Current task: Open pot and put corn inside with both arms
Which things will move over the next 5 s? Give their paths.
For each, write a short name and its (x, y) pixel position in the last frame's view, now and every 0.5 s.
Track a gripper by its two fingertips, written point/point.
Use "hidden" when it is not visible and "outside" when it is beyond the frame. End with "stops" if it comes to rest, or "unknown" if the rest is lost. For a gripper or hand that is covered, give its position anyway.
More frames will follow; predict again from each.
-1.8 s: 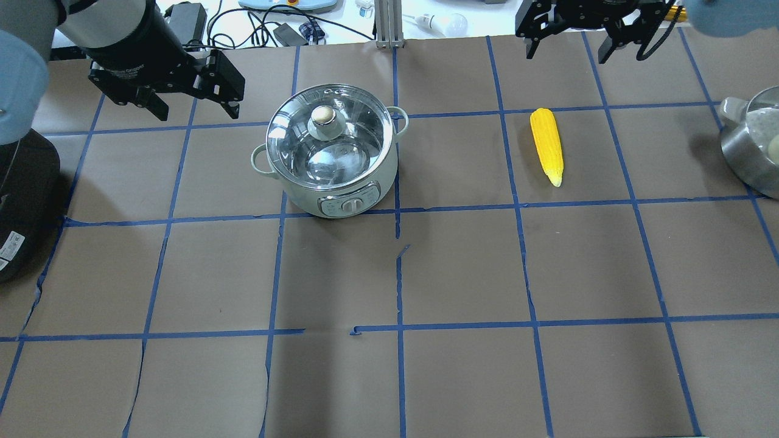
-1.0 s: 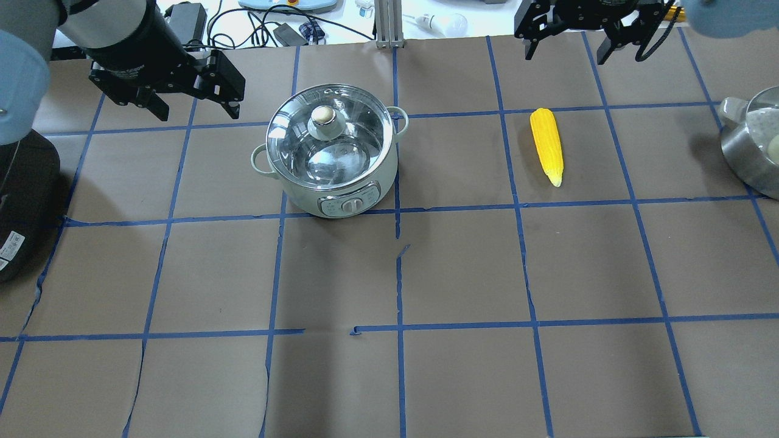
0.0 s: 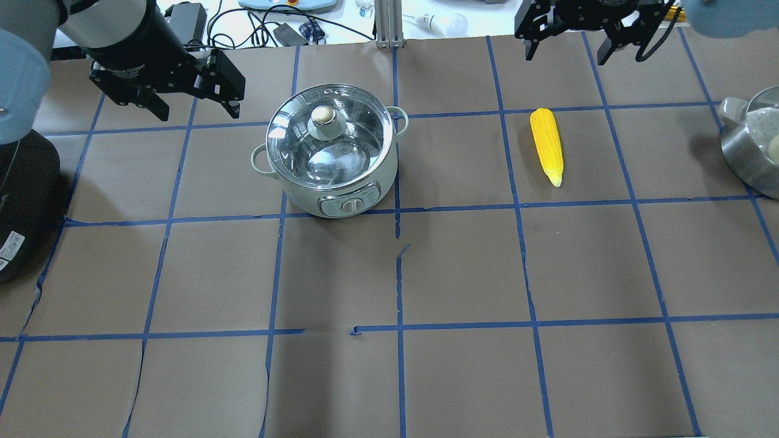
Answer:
glass pot lid: (330, 135) (330, 135) (330, 135) (330, 135) (330, 135) (329, 134) (328, 132) (319, 126) (286, 119) (216, 138) (161, 158)
robot's left gripper: (170, 115)/(235, 112) (172, 98)/(235, 95) (219, 91)/(276, 80) (277, 107)/(327, 93) (296, 120)/(341, 110) (303, 126)/(344, 118) (310, 128)/(339, 122) (307, 115)/(332, 110) (254, 101)/(281, 98) (171, 109)/(198, 108) (140, 149)/(164, 148)
robot's right gripper: (533, 56)/(598, 60) (534, 59)/(600, 63) (534, 60)/(600, 64) (535, 60)/(601, 64) (534, 61)/(600, 65) (546, 63)/(610, 65) (553, 70)/(607, 70) (544, 90)/(591, 90) (542, 115)/(584, 115) (534, 140)/(573, 140) (542, 143)/(560, 143)

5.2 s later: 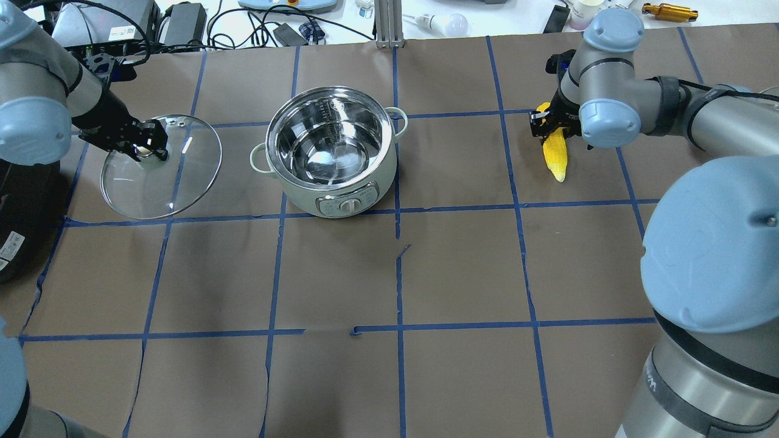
glass pot lid: (161, 167) (173, 188) (167, 196) (167, 205) stops
yellow corn cob: (553, 142) (531, 98) (471, 84) (359, 120) (333, 135) (330, 141) (330, 145) stops
robot's left gripper: (145, 162)/(167, 161) (157, 183)/(179, 182) (148, 192)/(169, 189) (149, 200)/(170, 195) (147, 197)/(169, 192) (144, 194)/(169, 189) (126, 179)/(163, 174) (98, 150)/(141, 143) (125, 119)/(179, 112) (174, 124)/(238, 115) (183, 125)/(248, 116)
robot's right gripper: (546, 135)/(561, 135) (525, 91)/(541, 91) (442, 79)/(459, 80) (354, 111)/(370, 112) (325, 133)/(341, 133) (324, 145)/(340, 145) (309, 128)/(353, 127) (357, 88)/(410, 88) (460, 91)/(524, 92) (523, 115)/(588, 115) (539, 100)/(606, 98)

